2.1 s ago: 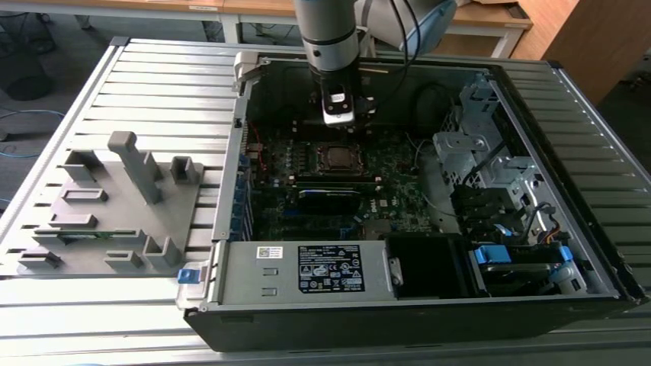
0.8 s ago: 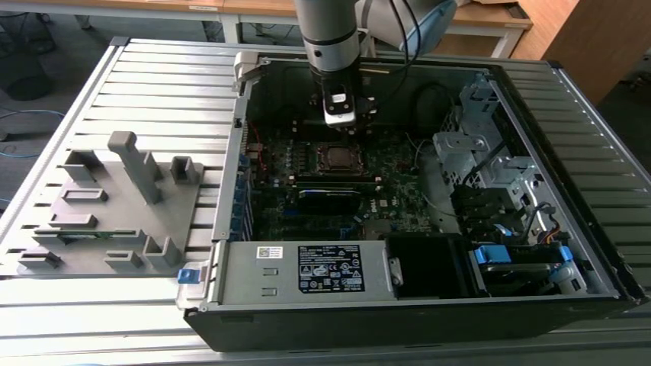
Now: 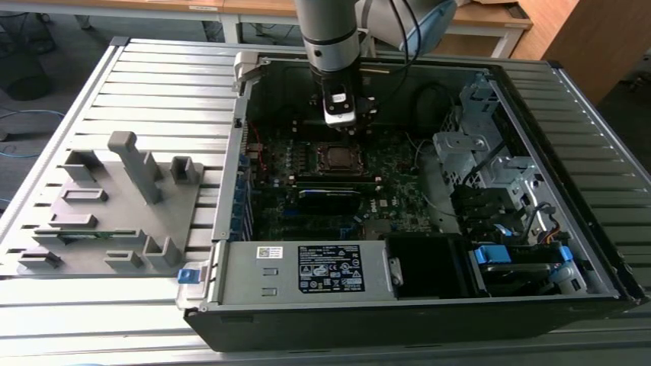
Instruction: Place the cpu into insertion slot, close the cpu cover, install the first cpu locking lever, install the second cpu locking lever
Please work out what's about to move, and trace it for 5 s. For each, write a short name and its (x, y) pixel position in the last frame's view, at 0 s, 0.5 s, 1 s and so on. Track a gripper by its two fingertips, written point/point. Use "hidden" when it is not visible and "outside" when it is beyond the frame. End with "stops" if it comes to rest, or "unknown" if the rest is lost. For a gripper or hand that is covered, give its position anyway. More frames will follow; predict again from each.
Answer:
gripper: (351, 140)/(351, 140) (351, 140)/(351, 140) (351, 139)/(351, 139) (351, 137)/(350, 137) (350, 134)/(350, 134) (350, 134)/(350, 134) (351, 130)/(350, 130) (351, 124)/(351, 124) stops

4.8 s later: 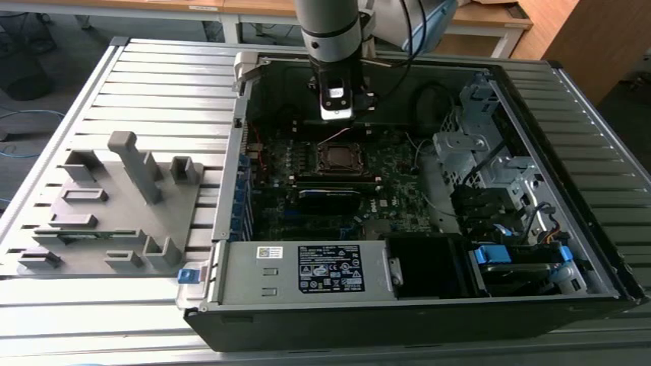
gripper: (351, 124)/(350, 124) (350, 126)/(349, 126) (350, 129)/(349, 129) (349, 131)/(349, 131) (349, 132)/(349, 131) (349, 133)/(348, 133) (349, 135)/(348, 134) (349, 135)/(348, 135) (349, 139)/(348, 139) (349, 143)/(348, 143) (348, 144)/(348, 144)

